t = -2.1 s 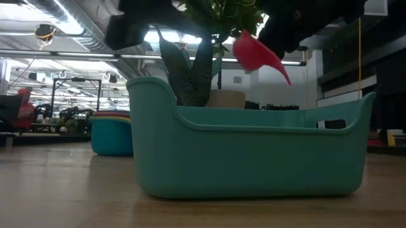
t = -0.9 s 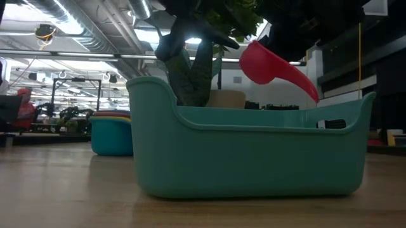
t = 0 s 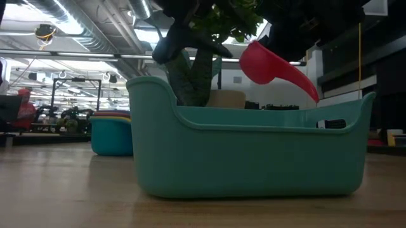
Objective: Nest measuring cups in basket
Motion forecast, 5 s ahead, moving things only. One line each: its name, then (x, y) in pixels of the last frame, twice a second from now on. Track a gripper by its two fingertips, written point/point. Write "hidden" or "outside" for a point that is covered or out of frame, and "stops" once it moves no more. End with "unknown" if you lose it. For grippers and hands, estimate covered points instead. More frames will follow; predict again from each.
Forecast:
pink measuring cup: (271, 68) (271, 65) (267, 55) (265, 55) (265, 54) (265, 55) (265, 56) (267, 56) (268, 54) (265, 55) (265, 58)
robot's right gripper: (247, 80)/(246, 80) (245, 74)/(245, 75) (240, 66)/(240, 66) (239, 66)/(238, 66) (238, 65)/(238, 66) (238, 65)/(238, 66) (238, 65)/(237, 66) (238, 65)/(237, 66) (238, 62)/(235, 65) (244, 57)/(239, 61) (245, 55)/(240, 59)

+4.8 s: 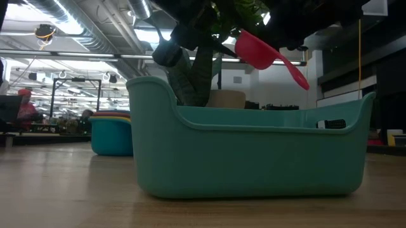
pink measuring cup: (265, 55) (265, 62) (265, 68) (260, 64) (255, 60) (199, 43) (159, 41) (145, 62) (131, 82) (125, 90) (115, 105)
robot's left gripper: (239, 57)/(253, 38) (239, 56)/(253, 38) (239, 57)/(253, 39) (239, 57)/(253, 39) (222, 55)/(236, 35) (130, 13)/outside (55, 43)/(50, 25) (40, 80)/(33, 69) (42, 78)/(35, 66) (44, 74)/(38, 61) (45, 73)/(38, 59)
robot's right gripper: (244, 57)/(239, 61) (250, 54)/(245, 58) (251, 56)/(246, 60) (249, 58)/(247, 59) (244, 51)/(242, 53) (215, 16)/(214, 18) (143, 40)/(143, 41) (122, 69)/(121, 70) (129, 80)/(128, 81) (129, 78)/(128, 79) (129, 82)/(129, 84)

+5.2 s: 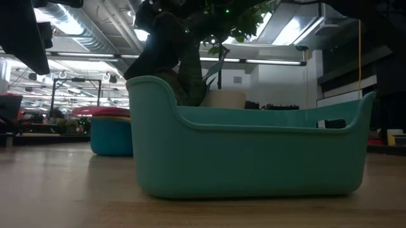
pink measuring cup: (109, 115) (109, 115) (109, 115) (109, 115) (109, 115) (109, 115) (119, 115) stops
robot's left gripper: (45, 73)/(39, 59) (45, 73)/(39, 59) (53, 72)/(48, 59) (58, 72)/(54, 59) (53, 85)/(52, 75) (69, 126)/(73, 125) (97, 129)/(106, 124) (85, 131)/(93, 126) stops
robot's right gripper: (129, 82)/(129, 84) (121, 48)/(120, 51) (188, 8)/(181, 14) (220, 119)/(215, 120) (187, 142)/(186, 141) (171, 150)/(171, 148) (143, 135)/(143, 134) (149, 130)/(149, 129) (184, 90)/(182, 91) (252, 45)/(248, 48) (309, 76)/(307, 78)

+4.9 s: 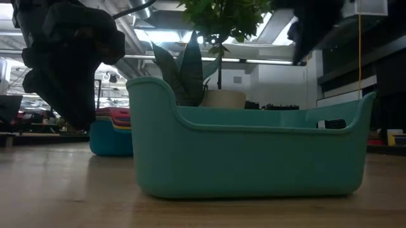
green measuring cup: hidden hidden hidden hidden hidden hidden (268, 91) (241, 60) (197, 9) (165, 30) (157, 39)
robot's left gripper: (83, 130)/(91, 125) (83, 130)/(91, 125) (83, 130)/(92, 124) (84, 130)/(92, 124) (84, 130)/(92, 124) (84, 130)/(92, 124) (47, 99)/(48, 84) outside (6, 56)/outside (69, 27)/outside (115, 28)/(121, 1)
robot's right gripper: (299, 69)/(297, 71) (333, 116)/(335, 118) (318, 134)/(321, 137) (312, 132)/(314, 135) (311, 157)/(313, 159) (312, 159)/(313, 160) (294, 136)/(294, 136) (239, 29)/(239, 29) (196, 5)/(196, 5) (178, 40)/(178, 40) (171, 40)/(171, 40)

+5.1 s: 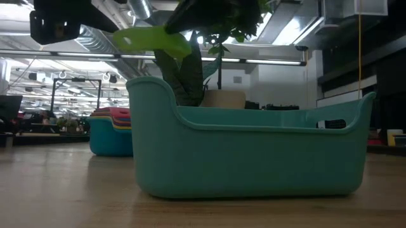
green measuring cup: (155, 41) (143, 19) (137, 14) (137, 16) (136, 20) (121, 27) (115, 39) (121, 53) (122, 71) (120, 92) (119, 101)
robot's left gripper: (118, 29)/(124, 3) (120, 30)/(126, 5) (121, 26)/(125, 9) (123, 18)/(123, 16) (123, 19)/(123, 18) (105, 15)/(106, 15) (96, 41)/(96, 40) (128, 47)/(128, 46) (131, 77)/(132, 76) (129, 95)/(130, 94) (125, 98)/(128, 94)
robot's right gripper: (170, 39)/(170, 39) (160, 23)/(160, 23) (157, 19)/(157, 18) (157, 19)/(156, 19) (161, 20)/(156, 18) (206, 14)/(194, 12) (268, 27)/(254, 28) (281, 43)/(270, 43) (275, 44)/(265, 44) stops

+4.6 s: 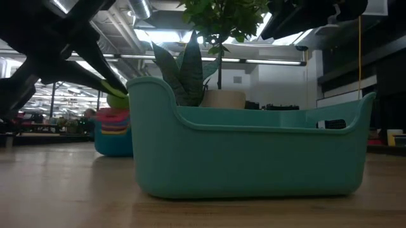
pink measuring cup: (115, 115) (112, 115) (110, 115) (108, 115) stops
green measuring cup: (119, 96) (119, 102) (119, 107) (119, 111) stops
robot's left gripper: (126, 96)/(127, 95) (124, 99)/(129, 93) (112, 100)/(121, 90) (94, 92)/(103, 82) (87, 97)/(96, 88) (48, 136)/(61, 129) outside/(5, 143) outside/(15, 137) outside/(21, 134) (38, 96)/(77, 53) (112, 55)/(147, 24)
robot's right gripper: (275, 44)/(265, 44) (275, 44)/(265, 44) (275, 44)/(265, 44) (275, 44)/(265, 44) (275, 44)/(265, 44) (275, 44)/(265, 44) (275, 44)/(265, 44) (275, 44)/(265, 44) (275, 44)/(265, 44) (275, 44)/(265, 44) (278, 32)/(266, 36)

